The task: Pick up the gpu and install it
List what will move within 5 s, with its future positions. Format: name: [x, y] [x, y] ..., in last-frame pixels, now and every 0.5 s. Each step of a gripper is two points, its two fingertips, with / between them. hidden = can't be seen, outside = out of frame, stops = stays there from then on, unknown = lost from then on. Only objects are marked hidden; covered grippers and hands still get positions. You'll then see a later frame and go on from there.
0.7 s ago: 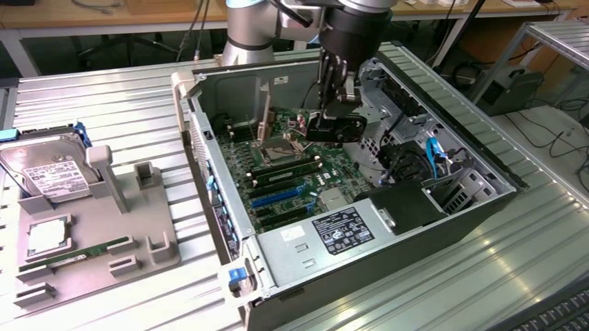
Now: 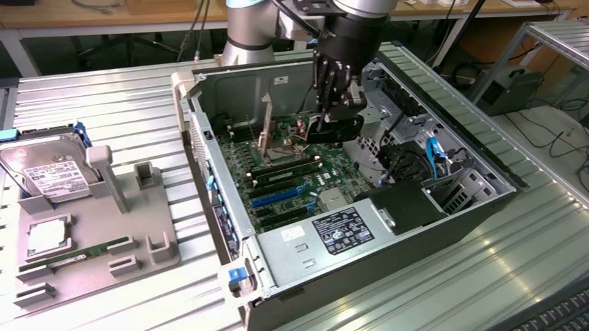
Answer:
graphics card with metal bracket: [313, 129] [311, 132] [308, 136] [304, 141] [300, 146] [295, 152] [291, 156] [286, 161] [282, 166] [280, 169] [279, 171]
gripper: [371, 123]/[374, 130] [370, 125]/[374, 132] [367, 129]/[372, 136] [364, 133]/[368, 140] [358, 138]/[362, 145] [348, 144]/[352, 152] [345, 151]/[349, 158] [338, 158]/[342, 165] [334, 163]/[338, 170] [335, 167]/[339, 174] [334, 169]/[337, 177]

